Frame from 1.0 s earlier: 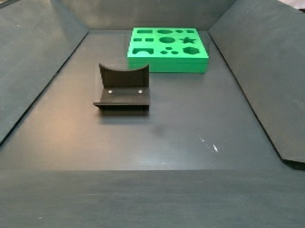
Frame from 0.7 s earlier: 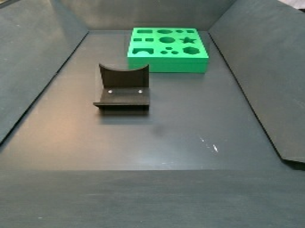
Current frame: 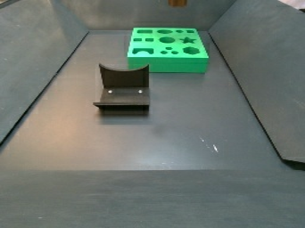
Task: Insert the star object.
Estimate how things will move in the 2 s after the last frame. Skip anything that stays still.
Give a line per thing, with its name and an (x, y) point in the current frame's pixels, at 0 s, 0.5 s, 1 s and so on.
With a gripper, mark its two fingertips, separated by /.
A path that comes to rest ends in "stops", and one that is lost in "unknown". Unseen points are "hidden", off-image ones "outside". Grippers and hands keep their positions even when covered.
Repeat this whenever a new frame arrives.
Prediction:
brown star-shaped peg: (178, 2) (182, 11) (192, 21) (188, 24) (197, 30)
green shape-sorter block: (167, 50) (167, 50) (167, 50) (167, 50) (174, 50)
robot gripper: outside outside (185, 15)/(202, 13) (182, 20)/(198, 18) (190, 28)/(206, 26)

